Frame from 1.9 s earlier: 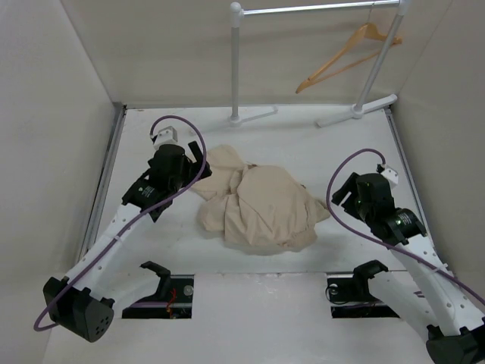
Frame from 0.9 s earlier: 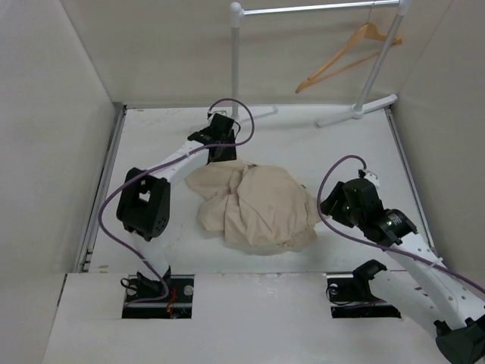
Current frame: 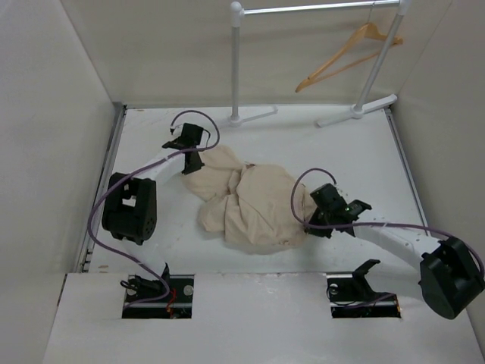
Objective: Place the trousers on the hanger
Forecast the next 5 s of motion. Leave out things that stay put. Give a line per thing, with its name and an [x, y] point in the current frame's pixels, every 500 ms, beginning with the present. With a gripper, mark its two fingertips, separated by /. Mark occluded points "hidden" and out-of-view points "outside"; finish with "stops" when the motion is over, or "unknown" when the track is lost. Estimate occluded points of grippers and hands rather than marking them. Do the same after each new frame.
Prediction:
beige trousers: [253, 200] [259, 168] [283, 200] [283, 201] [279, 198] [269, 179] [273, 166] [285, 148] [288, 144] [279, 144] [249, 177]
robot's left gripper: [193, 170]/[195, 169] [180, 140]/[183, 138] [199, 172]/[215, 164] [182, 181]/[194, 173] [166, 157]/[167, 155] [46, 88]/[47, 85] [126, 114]/[127, 113] [221, 172]/[229, 168] [277, 221]/[292, 219] [281, 206]/[283, 206] [208, 135]/[218, 131]
robot's right gripper: [307, 230]/[307, 230] [289, 134]/[289, 134] [366, 154]/[366, 154] [366, 176]/[366, 176] [353, 165]/[353, 165] [444, 134]/[444, 134] [342, 114]/[342, 114] [355, 78]/[355, 78] [354, 81]/[354, 81] [357, 81]/[357, 81] [352, 111]/[352, 111]

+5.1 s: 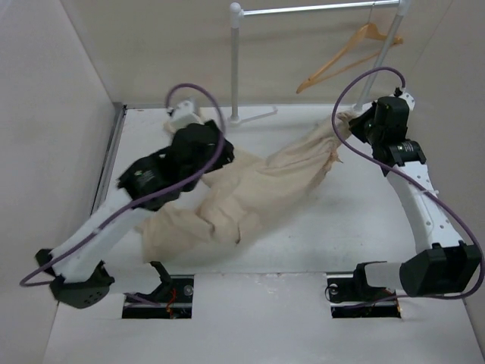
beige trousers: [239, 188] [270, 185] [268, 181] [261, 169] [243, 176] [238, 180] [240, 188] [244, 193] [240, 193] [239, 193] [223, 207]
robot's left gripper: [219, 151]/[232, 147] [159, 213]/[174, 203] [168, 221]/[170, 219] [125, 155]/[126, 153] [123, 221]/[131, 207] [199, 198]/[207, 194] [189, 243]/[192, 242] [190, 181]/[202, 173] [194, 130]/[203, 124] [185, 132]/[186, 131] [127, 176]/[129, 171]
robot's right gripper: [353, 121]/[353, 121] [374, 129]/[374, 129] [367, 134]/[367, 134] [369, 135]/[369, 135] [365, 141]/[365, 141] [367, 157]/[367, 157] [393, 171]/[393, 171] [387, 194]/[387, 194] [356, 184]/[356, 184] [365, 185]/[365, 185] [380, 184]/[380, 184]

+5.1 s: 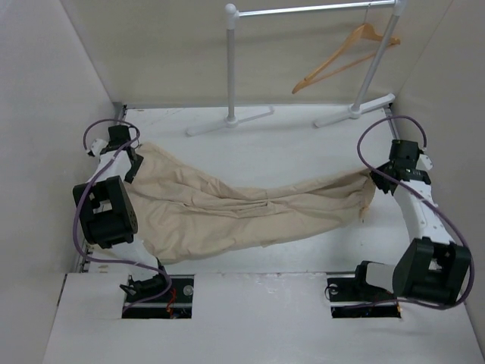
beige trousers: [218, 210] [218, 209] [217, 207] [232, 190] [220, 210] [231, 194] [234, 183] [239, 176] [239, 176] [243, 178] [250, 183]
robot's left gripper: [130, 178]/[135, 168] [131, 145]/[138, 136] [143, 149]/[145, 148] [106, 123]/[107, 122] [85, 151]/[85, 149] [116, 139]/[117, 138] [130, 126]/[134, 119] [180, 158]/[189, 151] [198, 222]/[209, 217] [184, 226]/[186, 225] [172, 201]/[176, 198]
robot's right gripper: [375, 179]/[375, 179] [365, 167]/[365, 167] [362, 167]/[362, 167] [386, 143]/[386, 143] [400, 183]/[400, 183] [377, 157]/[377, 157] [369, 124]/[377, 134] [376, 161]/[376, 162] [367, 180]/[372, 188] [376, 178]/[376, 178] [402, 180]/[402, 180]

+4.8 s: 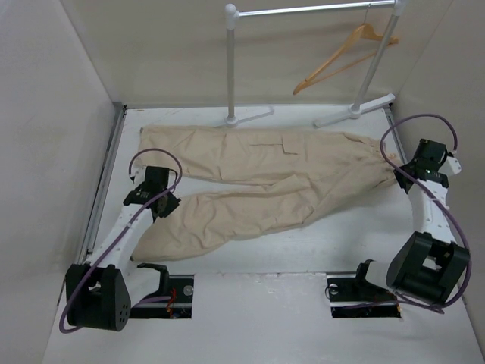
beige trousers: [250, 182] [250, 185] [249, 185] [244, 175] [244, 168] [244, 168] [244, 168] [250, 177] [253, 180] [247, 182] [247, 178]
robot's left gripper: [173, 208]/[174, 206] [150, 219]/[160, 208] [145, 206]/[149, 201] [124, 169]/[125, 167] [131, 170]/[138, 160] [136, 234]/[142, 222] [135, 205]/[136, 203] [120, 180]/[121, 177] [142, 216]/[147, 206] [117, 207]/[117, 205] [109, 159]/[110, 157]
robot's right gripper: [400, 178]/[400, 178] [388, 185]/[388, 185] [371, 190]/[371, 190] [387, 179]/[387, 179] [380, 179]/[380, 179] [370, 173]/[370, 173] [374, 181]/[374, 181] [395, 193]/[395, 193] [373, 202]/[373, 202] [371, 208]/[371, 208] [370, 208]/[370, 208]

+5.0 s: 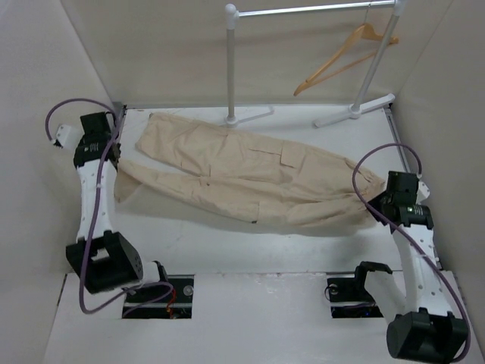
beige trousers: [247, 177] [253, 160] [259, 157] [259, 157] [258, 157] [255, 156] [251, 178] [249, 189] [245, 189] stops
robot's left gripper: [109, 158]/[110, 157] [130, 105]/[131, 104] [142, 106]/[146, 100] [139, 145]/[145, 132] [152, 157]/[155, 147] [150, 153]/[150, 151] [132, 188]/[132, 187] [130, 182]/[134, 171] [179, 174]/[183, 169] [162, 193]/[166, 187] [179, 173]/[183, 167]
robot's right gripper: [370, 208]/[370, 208] [378, 170]/[378, 170] [372, 152]/[376, 158] [369, 148]/[371, 150] [357, 182]/[368, 197] [355, 192]/[355, 192] [364, 204]/[364, 204] [369, 186]/[376, 201] [300, 178]/[300, 178] [293, 167]/[293, 167] [311, 153]/[312, 155]

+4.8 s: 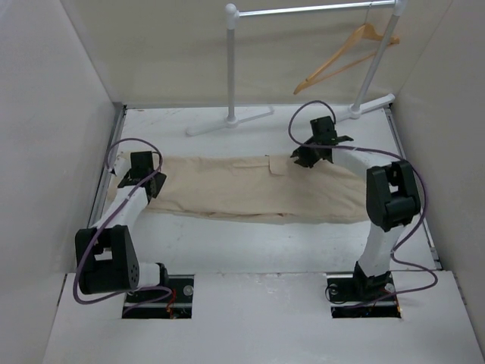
beige trousers: [244, 189] [246, 189] [246, 189] [246, 188] [246, 187] [277, 191] [291, 191] [265, 187] [250, 187] stops
robot's left gripper: [158, 186]/[161, 180] [253, 180]/[259, 177] [242, 199]/[249, 195] [227, 197]/[235, 191] [225, 197]/[233, 192] [223, 185]/[231, 180] [182, 169]/[190, 161] [138, 174]/[143, 163] [158, 181]/[165, 170] [188, 182]/[195, 176] [192, 172]/[195, 169]
robot's right gripper: [293, 157]/[296, 161] [350, 178]/[350, 178] [352, 173]/[359, 182] [372, 206]/[380, 225] [372, 206]/[372, 208] [420, 159]/[420, 159] [362, 138]/[362, 138] [207, 138]/[219, 141] [233, 155]/[241, 156] [282, 207]/[292, 209] [285, 212]/[296, 215]

